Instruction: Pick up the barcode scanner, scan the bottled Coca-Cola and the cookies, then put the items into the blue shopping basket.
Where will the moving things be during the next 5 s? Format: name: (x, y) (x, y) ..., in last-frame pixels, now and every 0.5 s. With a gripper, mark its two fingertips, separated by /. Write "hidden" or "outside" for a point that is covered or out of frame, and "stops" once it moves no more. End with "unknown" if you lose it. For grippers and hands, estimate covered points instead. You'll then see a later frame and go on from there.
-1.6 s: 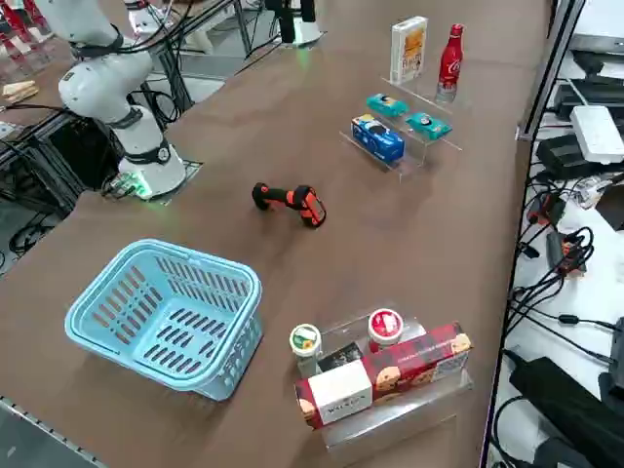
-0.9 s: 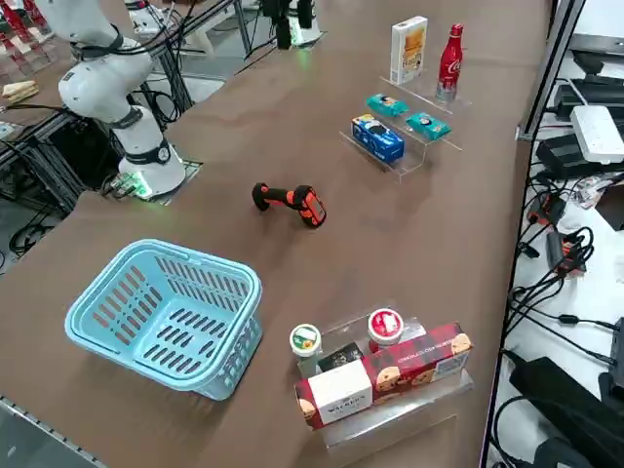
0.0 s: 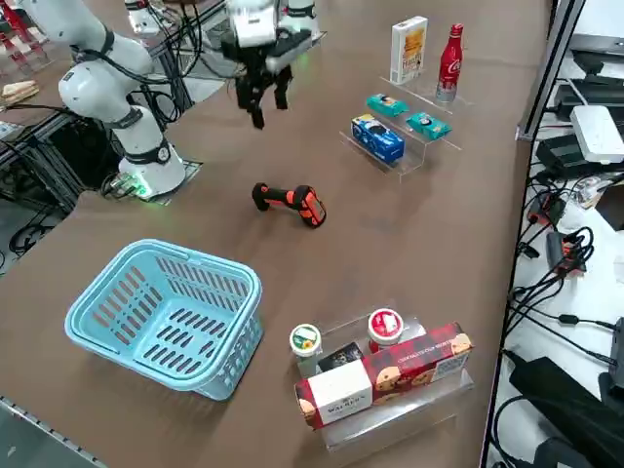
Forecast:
orange and black barcode scanner: (293, 203) (293, 203) (293, 203) (293, 203) (293, 203) (298, 200) (303, 198) (313, 165) (326, 102) (347, 71) (362, 75)
gripper: (259, 130)/(283, 111) (258, 166)/(281, 146) (256, 189)/(278, 169) (264, 201)/(284, 180) (268, 207)/(286, 186) (274, 211)/(289, 194) (284, 208)/(292, 198) (296, 183)/(303, 172) (314, 111)/(320, 99) (336, 81)/(340, 66) (354, 78)/(355, 61)

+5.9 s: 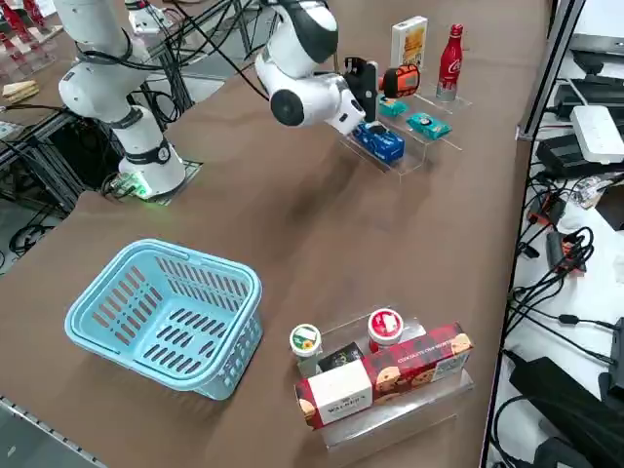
orange and black barcode scanner: (388, 82) (394, 87) (400, 90) (406, 93) (408, 94) (407, 92) (406, 91) (389, 91) (373, 91) (365, 89) (365, 88)
gripper: (371, 91)/(371, 75) (379, 93)/(378, 77) (386, 105)/(386, 89) (392, 103)/(392, 89) (396, 101)/(397, 86) (398, 102)/(398, 87) (396, 98)/(397, 83) (376, 95)/(376, 80) (360, 96)/(359, 82) (356, 92)/(356, 79) (356, 85)/(355, 71)

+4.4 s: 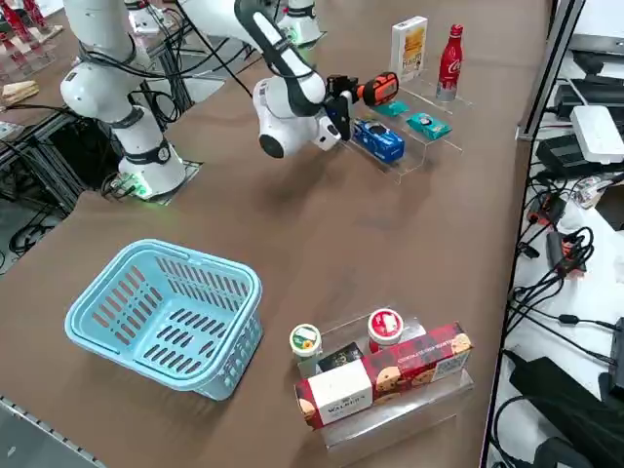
orange and black barcode scanner: (366, 90) (365, 89) (364, 88) (361, 91) (350, 106) (337, 123) (320, 144) (303, 165) (290, 182) (286, 186) (283, 191)
gripper: (356, 94)/(355, 80) (356, 86)/(356, 72) (355, 85)/(354, 71) (354, 94)/(354, 80) (341, 104)/(343, 90) (313, 142)/(317, 127) (289, 169)/(296, 156) (283, 175)/(291, 164) (278, 186)/(286, 176) (276, 193)/(284, 184) (269, 197)/(277, 188)

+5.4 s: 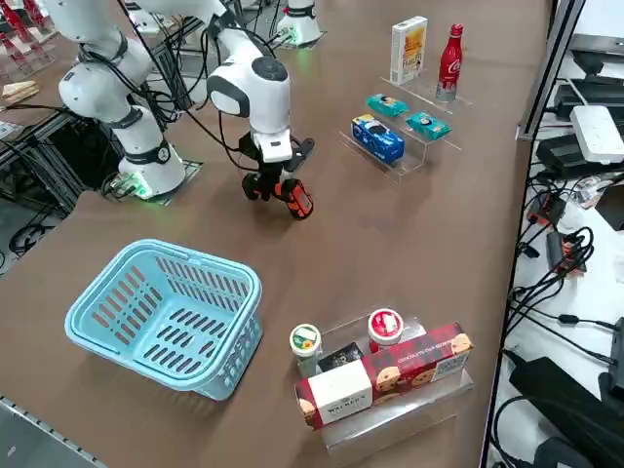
gripper: (266, 198)/(274, 189) (264, 200)/(276, 186) (275, 183)/(292, 162) (288, 113)/(307, 91) (319, 42)/(332, 22) (339, 22)/(346, 4) (352, 9)/outside (379, 0)/outside (394, 10)/outside (411, 18)/(399, 7) (416, 25)/(403, 14)

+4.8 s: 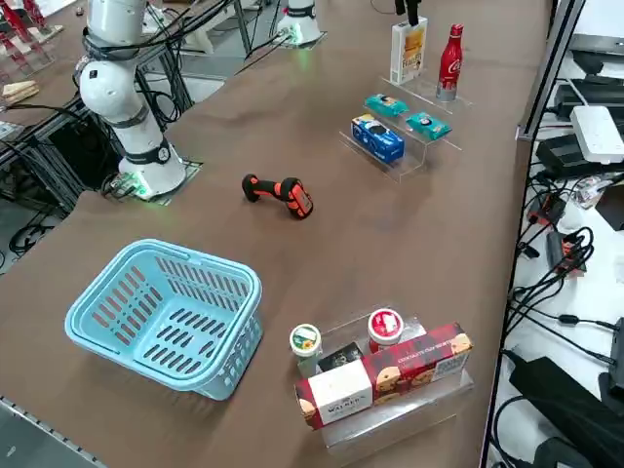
white and orange cookie box: (409, 50) (409, 50) (409, 50) (409, 51) (409, 51) (402, 43) (371, 40) (333, 40) (284, 74) (223, 143) (166, 204)
gripper: (415, 23)/(402, 12) (418, 27)/(404, 16) (418, 36)/(404, 25) (416, 43)/(405, 34) (413, 42)/(408, 37) (407, 36)/(402, 31) outside (336, 5)/outside (292, 72)/(293, 65) (224, 140)/(227, 130) (145, 208)/(152, 195)

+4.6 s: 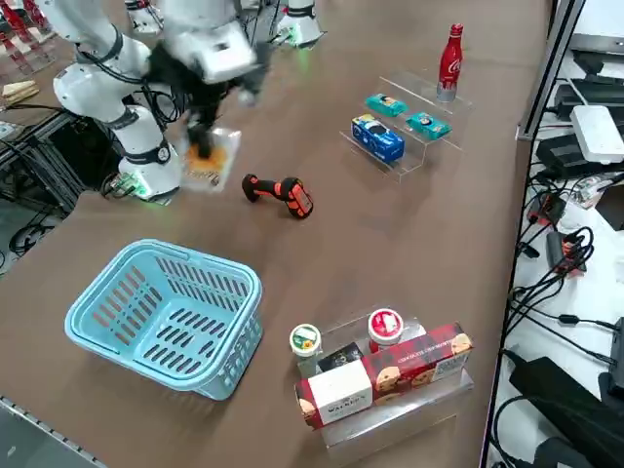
white and orange cookie box: (208, 160) (152, 219) (136, 278) (159, 337) (153, 339) (147, 340) stops
gripper: (206, 155)/(210, 144) (131, 222)/(138, 209) (125, 269)/(134, 254) (123, 304)/(146, 266) (130, 279)/(155, 235) (225, 158)/(228, 122) (312, 73)/(298, 47) (363, 75)/(345, 53) (380, 93)/(361, 74) (386, 88)/(365, 70) (396, 87)/(376, 66)

